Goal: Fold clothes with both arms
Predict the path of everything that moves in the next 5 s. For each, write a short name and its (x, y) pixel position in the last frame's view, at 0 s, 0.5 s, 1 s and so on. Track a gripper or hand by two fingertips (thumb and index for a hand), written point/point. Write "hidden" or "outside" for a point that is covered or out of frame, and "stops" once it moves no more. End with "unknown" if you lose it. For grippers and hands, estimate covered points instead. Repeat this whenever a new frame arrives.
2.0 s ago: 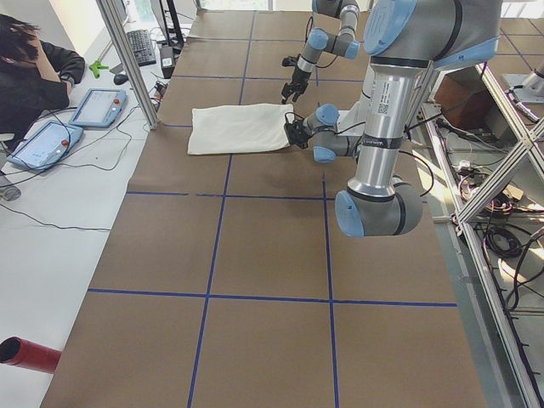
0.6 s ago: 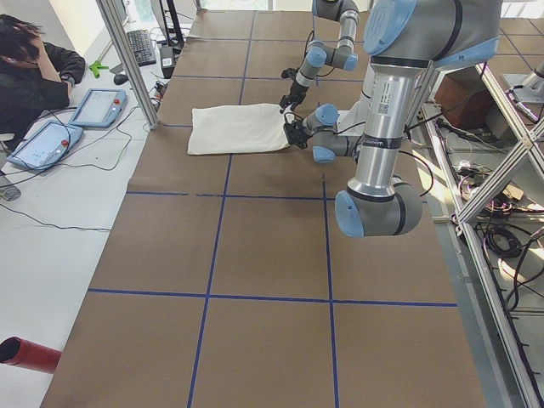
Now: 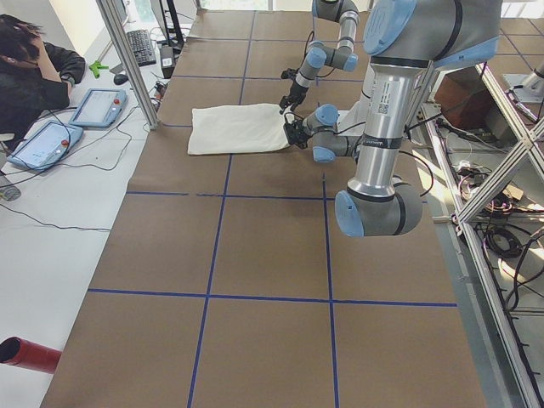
cream cloth: (241, 129) (241, 129) (243, 128) (250, 125) (257, 122) (267, 120) (270, 121) (268, 122) stops
robot's left gripper: (291, 140)/(291, 140) (291, 141)/(291, 140) (291, 140)/(291, 140) (292, 137)/(291, 136) (296, 121)/(295, 120) (305, 103)/(304, 102) (309, 101)/(308, 100) (291, 103)/(291, 102) (271, 110)/(270, 110) (258, 118)/(258, 118) (254, 120)/(253, 119)
robot's right gripper: (281, 114)/(291, 111) (281, 115)/(290, 112) (282, 115)/(286, 114) (281, 112)/(281, 112) (292, 96)/(292, 96) (315, 81)/(315, 81) (312, 78)/(313, 78) (298, 80)/(298, 80) (281, 89)/(281, 89) (274, 91)/(275, 91) (267, 98)/(268, 98)

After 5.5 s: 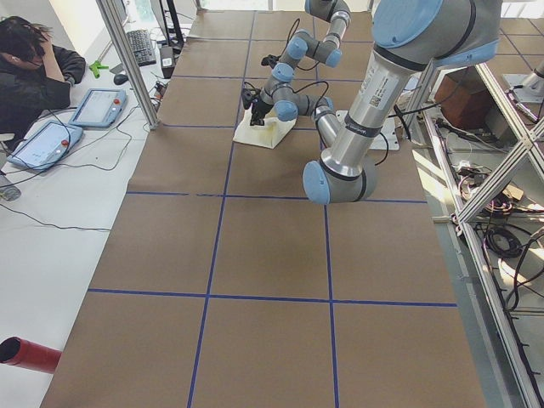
person's hand: (42, 43)/(41, 33) (43, 43)/(41, 33) (44, 43)/(42, 33) (44, 43)/(43, 34) (45, 43)/(44, 34) (45, 43)/(44, 34) (47, 44)/(45, 35) (45, 44)/(42, 34) (40, 45)/(36, 33) (35, 46)/(30, 32) (33, 45)/(29, 32)
robot's left gripper: (251, 125)/(251, 124) (250, 127)/(250, 127) (250, 127)/(250, 126) (249, 128)/(249, 126) (242, 129)/(244, 115) (239, 130)/(243, 113) (239, 130)/(243, 114) (239, 132)/(243, 115) (240, 132)/(244, 115) (257, 135)/(262, 117) (272, 134)/(276, 116)
robot's right gripper: (265, 100)/(265, 100) (263, 103)/(263, 103) (260, 105)/(260, 105) (257, 103)/(259, 102) (254, 102)/(262, 96) (268, 112)/(272, 102) (267, 114)/(268, 102) (246, 103)/(249, 90) (220, 92)/(226, 80) stops

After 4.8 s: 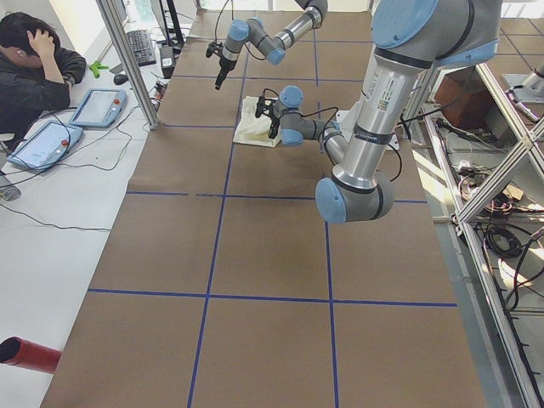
cream cloth: (260, 122) (261, 122) (261, 122) (262, 122) (263, 122) (263, 122) (264, 123) (266, 124) (268, 126) stops
person's hand: (32, 46)/(27, 31) (35, 45)/(31, 32) (37, 43)/(35, 32) (37, 44)/(33, 33) (37, 44)/(32, 33) (37, 45)/(30, 34) (35, 46)/(26, 33) (32, 47)/(22, 34) (27, 48)/(17, 36) (18, 52)/(7, 40) (11, 53)/(1, 43)
robot's left gripper: (269, 135)/(273, 117) (273, 135)/(277, 117) (277, 136)/(281, 120) (279, 135)/(281, 127) (280, 138)/(281, 133) (280, 141)/(281, 138) (281, 140)/(281, 140) (282, 137)/(282, 136) (286, 138)/(286, 138) (288, 143)/(289, 137) (291, 140)/(293, 121)

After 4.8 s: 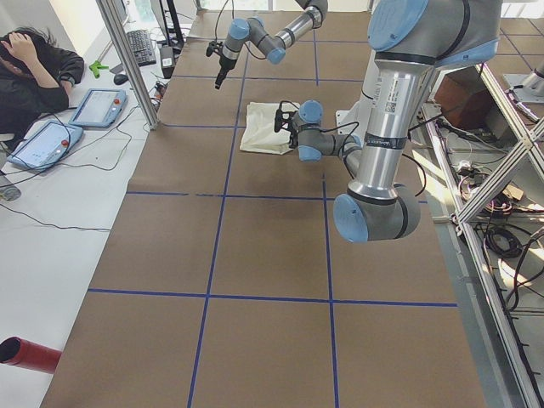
person's hand: (13, 54)/(2, 43) (8, 53)/(1, 43) (14, 51)/(9, 40) (21, 48)/(19, 37) (22, 49)/(20, 38) (14, 53)/(9, 44) (19, 51)/(14, 42) (21, 50)/(16, 41) (23, 49)/(18, 40) stops
robot's left gripper: (289, 144)/(291, 127) (290, 137)/(292, 118) (288, 144)/(289, 126) (287, 148)/(288, 130) (288, 146)/(288, 128) (285, 134)/(288, 115) (266, 129)/(273, 112) (232, 156)/(245, 140) (227, 224)/(241, 202) (243, 276)/(253, 249) (247, 287)/(257, 259)
robot's right gripper: (218, 89)/(224, 78) (218, 88)/(224, 78) (218, 89)/(224, 78) (218, 89)/(224, 78) (218, 89)/(224, 78) (219, 84)/(224, 74) (222, 55)/(224, 46) (240, 24)/(239, 16) (265, 15)/(265, 8) (288, 14)/(286, 8) (292, 15)/(289, 9)

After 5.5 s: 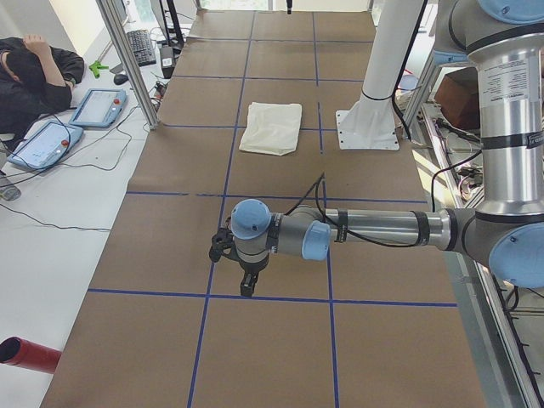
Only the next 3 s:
person's hand: (26, 48)/(24, 37) (29, 47)/(27, 37) (31, 46)/(30, 36) stops

